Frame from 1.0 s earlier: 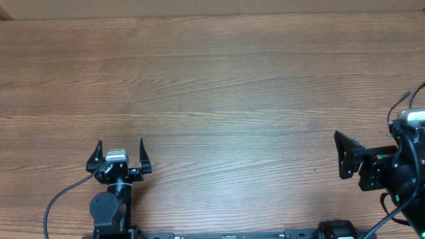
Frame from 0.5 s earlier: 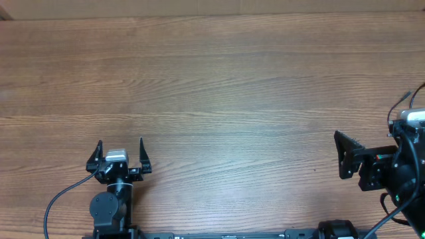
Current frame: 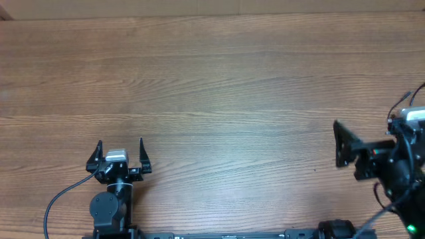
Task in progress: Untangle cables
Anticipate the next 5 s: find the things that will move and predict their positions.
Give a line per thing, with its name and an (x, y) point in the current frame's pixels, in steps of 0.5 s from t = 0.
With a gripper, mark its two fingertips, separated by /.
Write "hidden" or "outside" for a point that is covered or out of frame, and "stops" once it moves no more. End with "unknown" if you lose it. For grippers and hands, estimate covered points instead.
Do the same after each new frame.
robot's right gripper: (336, 122)/(386, 115) (303, 117)/(344, 104) (317, 115)/(357, 112) (318, 125)/(357, 122) (322, 126)/(359, 125) (315, 129)/(349, 132) (304, 135)/(340, 132) stops

